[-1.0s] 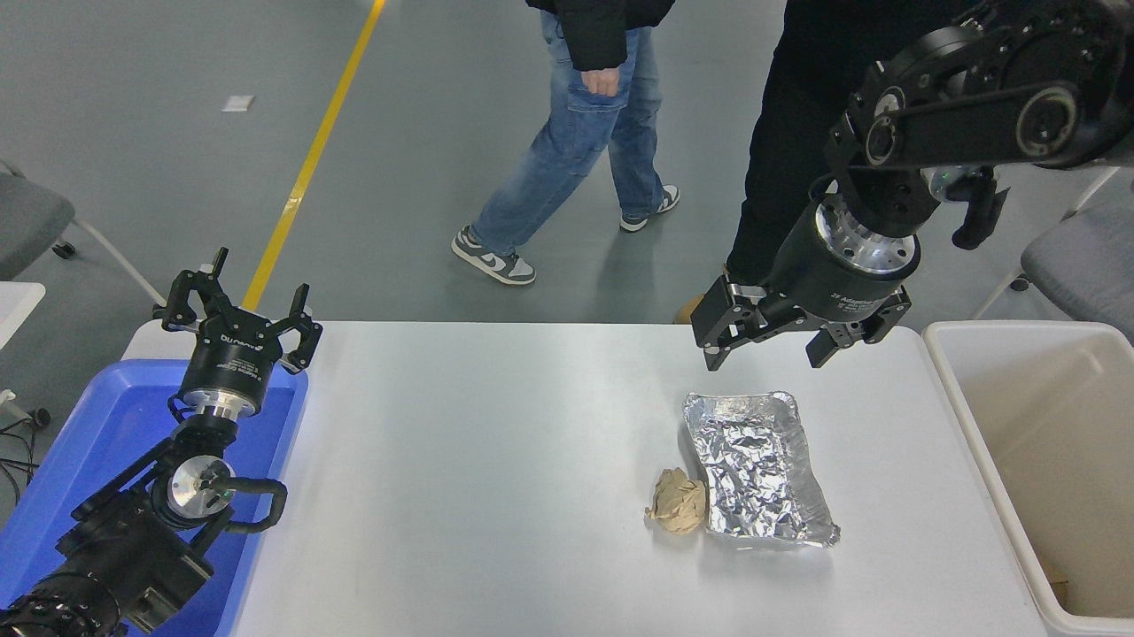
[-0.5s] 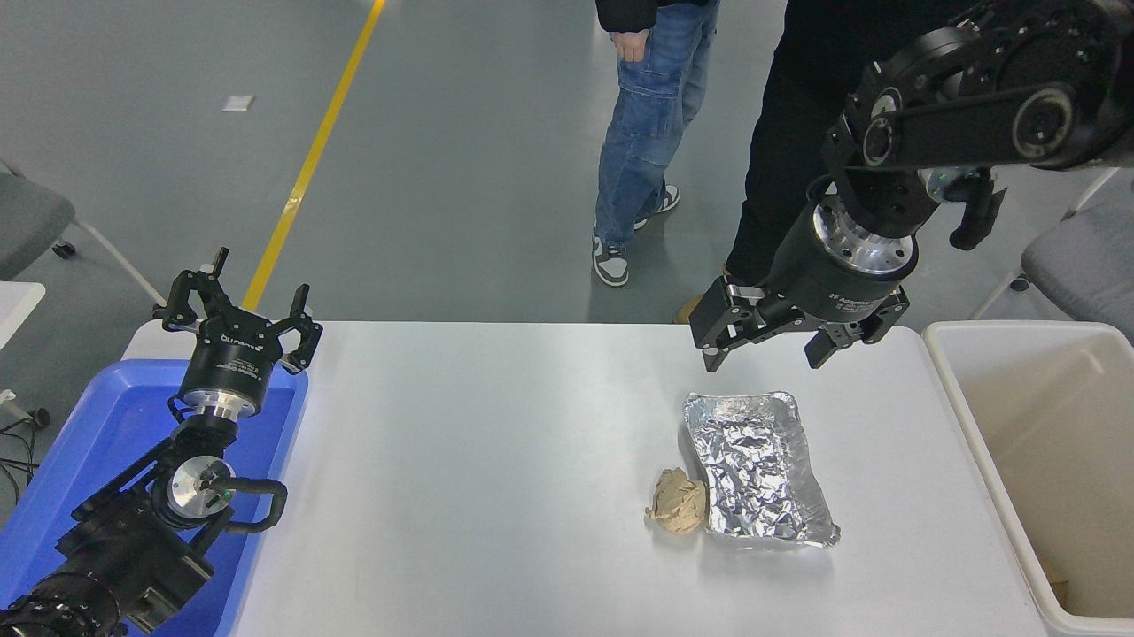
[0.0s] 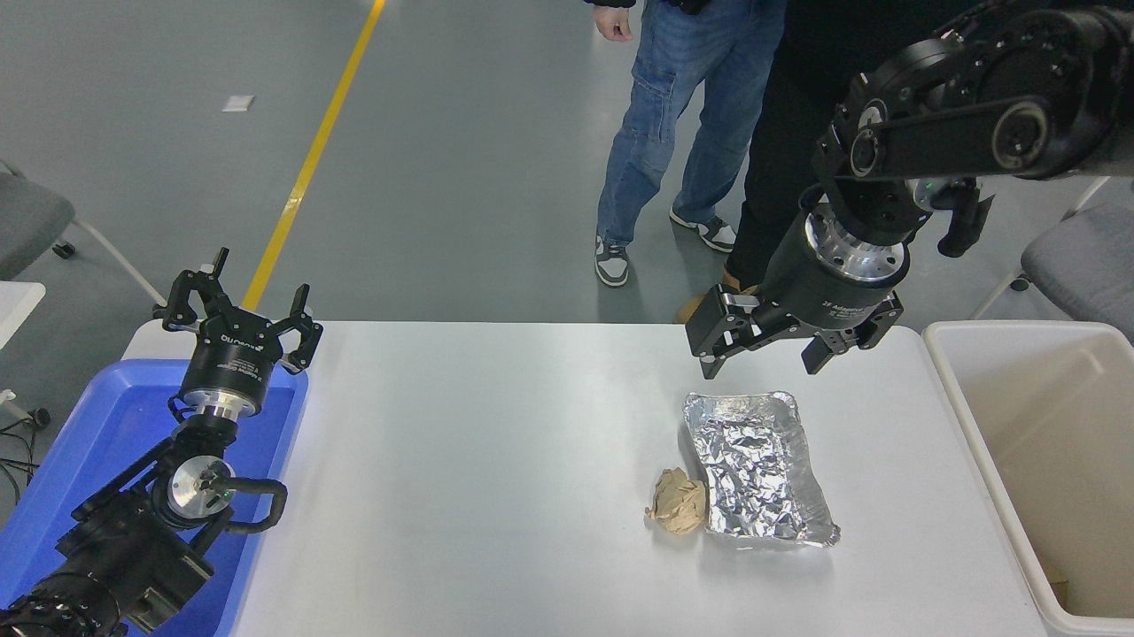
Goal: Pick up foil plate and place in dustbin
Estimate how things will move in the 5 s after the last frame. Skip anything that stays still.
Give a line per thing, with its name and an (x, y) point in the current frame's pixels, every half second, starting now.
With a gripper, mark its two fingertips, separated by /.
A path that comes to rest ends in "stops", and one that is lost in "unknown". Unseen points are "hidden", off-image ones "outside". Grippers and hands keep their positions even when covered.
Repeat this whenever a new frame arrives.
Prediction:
foil plate: (757, 467) (757, 467) (757, 467) (757, 467) (757, 467) (757, 467) (757, 467) (757, 467) (756, 464) (772, 411) (795, 333)
robot's right gripper: (721, 370)/(815, 365) (725, 369)/(819, 365) (752, 358)/(846, 356) (767, 355)/(860, 358) (787, 374)/(868, 380) (787, 430)/(860, 433) (792, 458)/(860, 462) (795, 459)/(814, 460) (795, 460)/(795, 460) (817, 401)/(817, 401) (848, 314)/(848, 314)

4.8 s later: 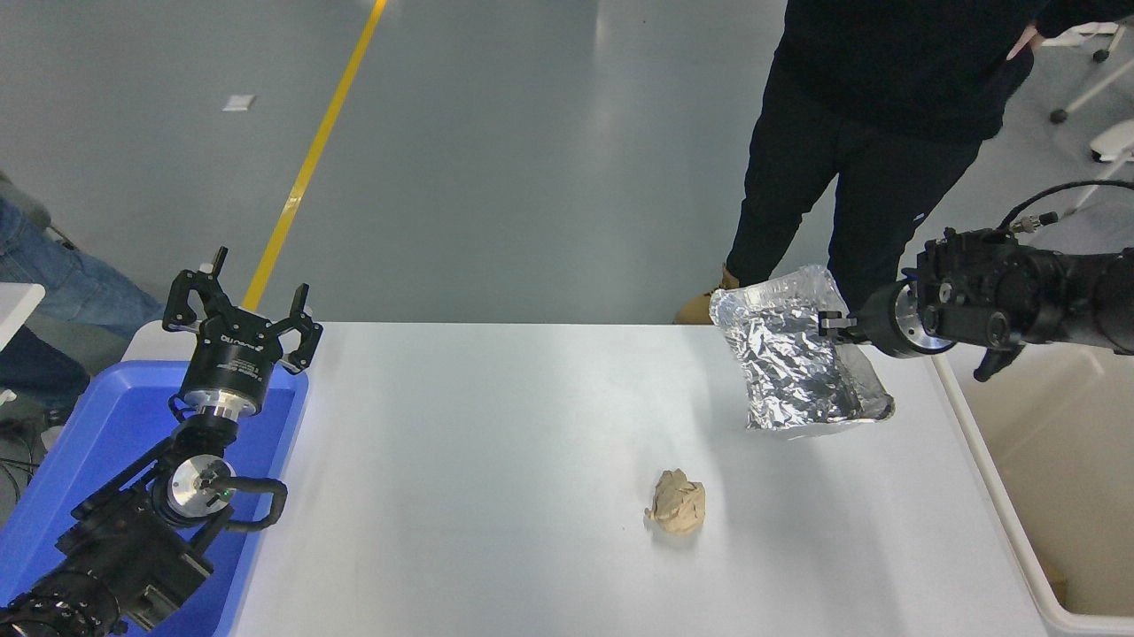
foil plate: (799, 352) (789, 301) (782, 265) (794, 249) (888, 225) (1063, 279) (1098, 345) (1085, 402) (1074, 448) hidden hidden
robot's right gripper: (845, 338)/(845, 338) (836, 270)/(836, 270) (834, 236)/(834, 236) (835, 231)/(835, 231) (954, 215)/(954, 215) outside outside outside (1127, 472)/outside (1100, 434)/outside (1012, 293)/(1066, 342)

